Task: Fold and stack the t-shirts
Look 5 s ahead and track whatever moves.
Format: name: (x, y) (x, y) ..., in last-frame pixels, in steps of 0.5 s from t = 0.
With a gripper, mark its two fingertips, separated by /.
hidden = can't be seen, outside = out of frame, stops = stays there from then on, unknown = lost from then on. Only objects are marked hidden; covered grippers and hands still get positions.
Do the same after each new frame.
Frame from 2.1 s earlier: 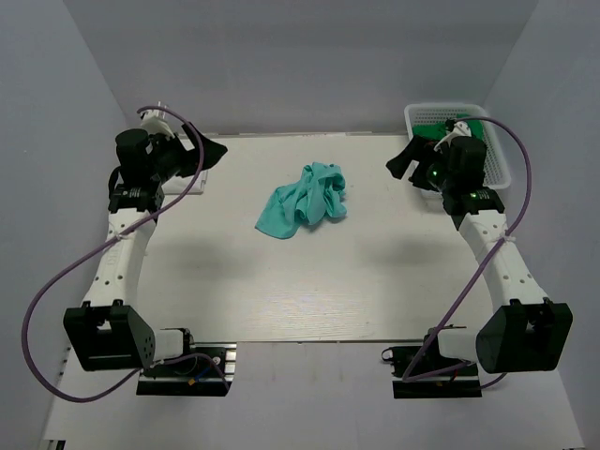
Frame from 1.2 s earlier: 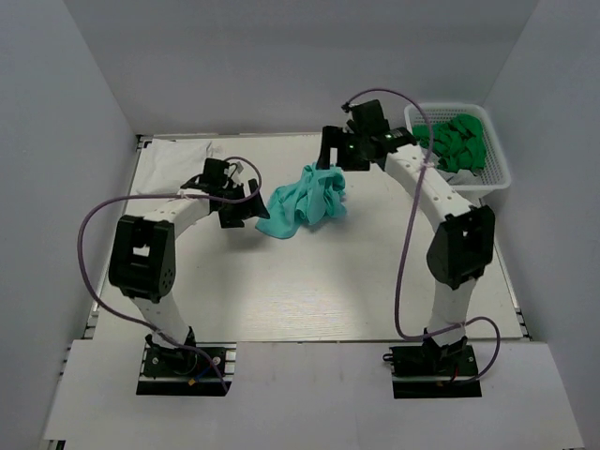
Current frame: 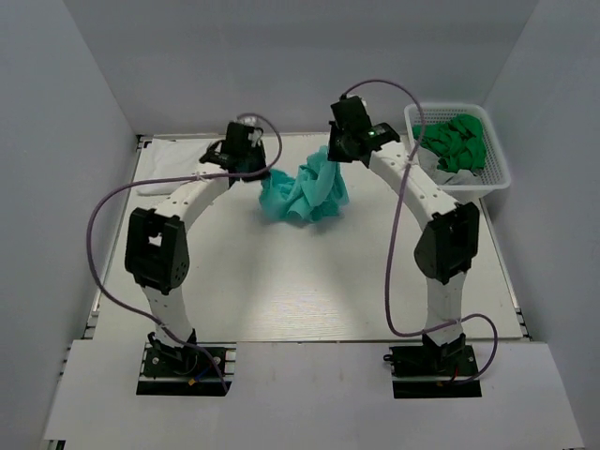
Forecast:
teal t-shirt: (305, 190) (291, 121) (283, 174) (295, 231) (296, 238) (297, 236) (302, 217) (297, 199) stops
robot's left gripper: (268, 175)/(268, 175) (193, 74)/(193, 74) (108, 102)/(108, 102) (217, 161)/(225, 158) (216, 193)/(243, 183) (243, 250)/(269, 241) (246, 205)/(272, 198) (231, 200)/(259, 193) (217, 260)/(245, 250) (239, 250)/(239, 250) (238, 247)/(238, 247)
robot's right gripper: (333, 156)/(333, 156) (389, 93)/(389, 93) (449, 126)/(449, 126) (373, 188)/(386, 189) (367, 201)/(396, 205) (352, 238)/(378, 241) (345, 220)/(370, 223) (352, 199)/(380, 200) (366, 226)/(394, 228) (373, 236)/(402, 239) (385, 253)/(413, 250)

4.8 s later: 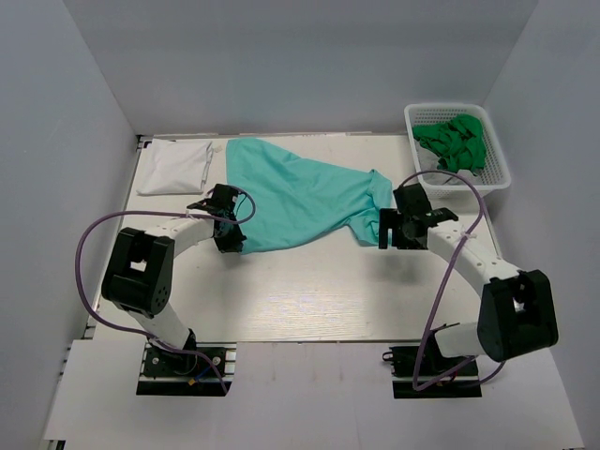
teal t-shirt: (296, 198) (296, 198) (298, 194) (316, 203) (317, 184) (327, 216) (335, 237) (322, 249) (321, 244) (319, 250) (317, 254)
robot's left gripper: (239, 249)/(239, 249) (238, 246)/(238, 246) (237, 230)/(237, 230) (209, 144)/(209, 144) (161, 114)/(161, 114) (111, 122)/(111, 122) (207, 125)/(207, 125) (234, 178)/(234, 178) (238, 164)/(238, 164) (232, 176)/(232, 176) (225, 192)/(225, 192)
robot's right gripper: (385, 246)/(414, 246) (385, 243)/(401, 240) (385, 232)/(385, 232) (418, 150)/(418, 150) (492, 122)/(492, 122) (574, 133)/(574, 133) (472, 103)/(472, 103) (395, 161)/(395, 161) (381, 164)/(381, 164) (388, 185)/(388, 185) (391, 224)/(391, 224)

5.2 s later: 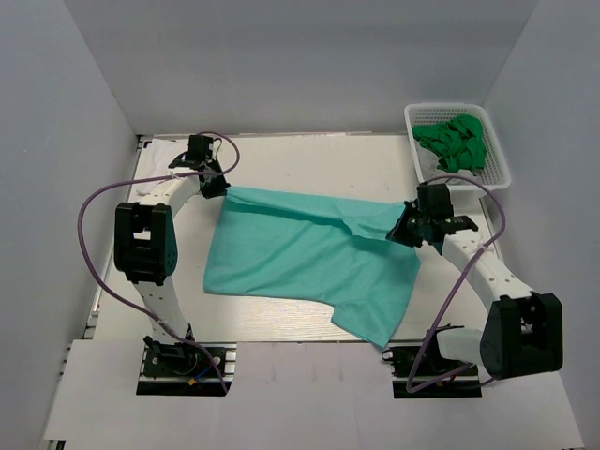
teal t-shirt: (316, 256) (314, 258) (314, 258) (315, 256) (318, 245) (318, 232) (318, 232) (318, 232) (318, 232) (318, 230) (316, 225)
robot's left gripper: (224, 193)/(224, 193) (219, 197)/(219, 197) (194, 208)/(221, 197) (229, 201)/(253, 189) (228, 203)/(250, 189) (225, 192)/(248, 179) (209, 202)/(235, 189) (207, 278)/(232, 262) (213, 284)/(223, 276) (221, 274)/(221, 274) (222, 273)/(222, 273)
robot's right gripper: (388, 236)/(388, 236) (384, 263)/(385, 264) (379, 233)/(405, 244) (369, 229)/(394, 240) (369, 208)/(394, 217) (364, 193)/(388, 200) (374, 198)/(401, 204) (379, 243)/(405, 254) (380, 253)/(406, 265) (382, 289)/(404, 300) (388, 300)/(388, 300)

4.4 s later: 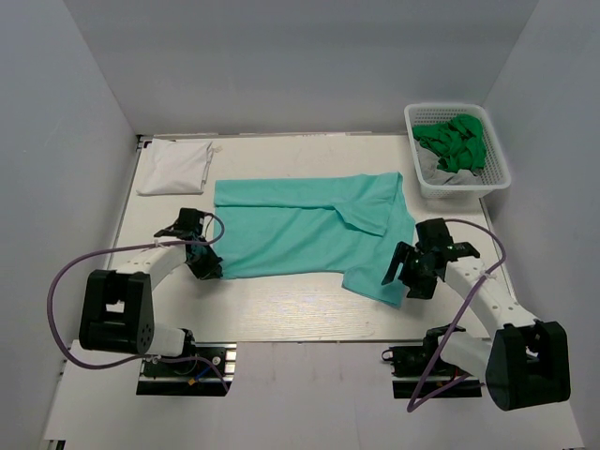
teal t-shirt: (318, 232) (317, 226) (315, 221) (314, 214) (313, 208) (312, 205) (309, 208) (306, 217) (305, 239) stops
robot's left gripper: (220, 275)/(220, 275) (222, 273)/(222, 273) (221, 248)/(221, 248) (222, 224)/(222, 224) (222, 206)/(222, 206) (213, 205)/(234, 187) (227, 187)/(248, 170) (234, 231)/(257, 216) (273, 293)/(294, 278) (252, 252)/(280, 246) (230, 231)/(259, 223)
robot's right gripper: (383, 283)/(407, 295) (388, 302)/(388, 302) (382, 267)/(382, 267) (384, 219)/(384, 219) (382, 195)/(382, 195) (367, 175)/(386, 188) (351, 197)/(374, 209) (345, 202)/(368, 212) (313, 181)/(332, 180) (306, 198)/(332, 196) (299, 246)/(326, 243)

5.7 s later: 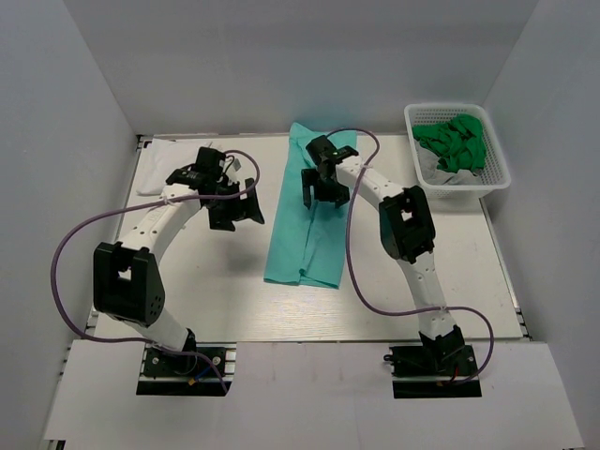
teal t-shirt: (312, 207) (312, 207) (312, 207) (312, 207) (312, 205) (312, 202) (312, 198) (312, 189) stops
robot's left gripper: (236, 229)/(263, 221) (245, 259)/(271, 253) (260, 275)/(282, 270) (265, 278)/(273, 276) (273, 275)/(273, 275) (275, 279)/(275, 279) (283, 244)/(283, 244) (284, 192)/(284, 192) (288, 184)/(288, 184) (291, 177)/(291, 177) (283, 181)/(296, 175)
robot's right gripper: (309, 208)/(334, 207) (312, 215)/(338, 215) (322, 276)/(346, 282) (325, 285)/(338, 289) (334, 283)/(334, 283) (335, 291)/(335, 291) (329, 257)/(329, 257) (328, 207)/(328, 207) (332, 200)/(332, 200) (338, 192)/(338, 192) (329, 183)/(337, 187)

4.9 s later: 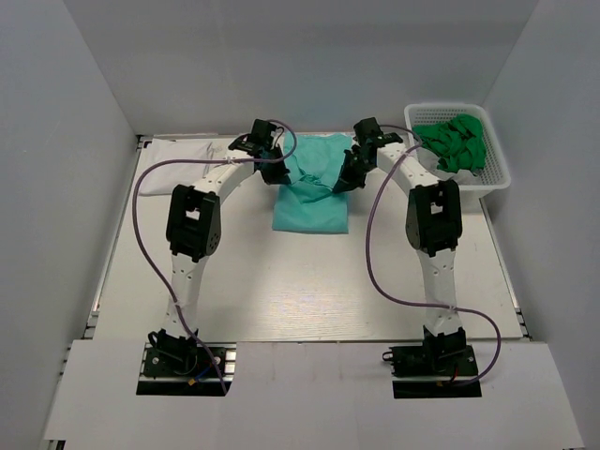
robot's left gripper: (289, 182)/(289, 182) (271, 166)/(294, 155) (287, 186)/(310, 179) (283, 185)/(305, 179) (279, 175)/(303, 169) (272, 214)/(297, 210) (280, 228)/(299, 224) (291, 225)/(291, 225) (292, 224)/(292, 224) (292, 223)/(292, 223) (280, 238)/(280, 238)
robot's right gripper: (334, 191)/(334, 191) (329, 165)/(349, 177) (313, 172)/(332, 183) (322, 173)/(340, 186) (328, 165)/(350, 174) (344, 212)/(368, 220) (341, 219)/(362, 226) (349, 224)/(349, 224) (348, 221)/(362, 224) (352, 215)/(362, 217) (351, 230)/(351, 230)

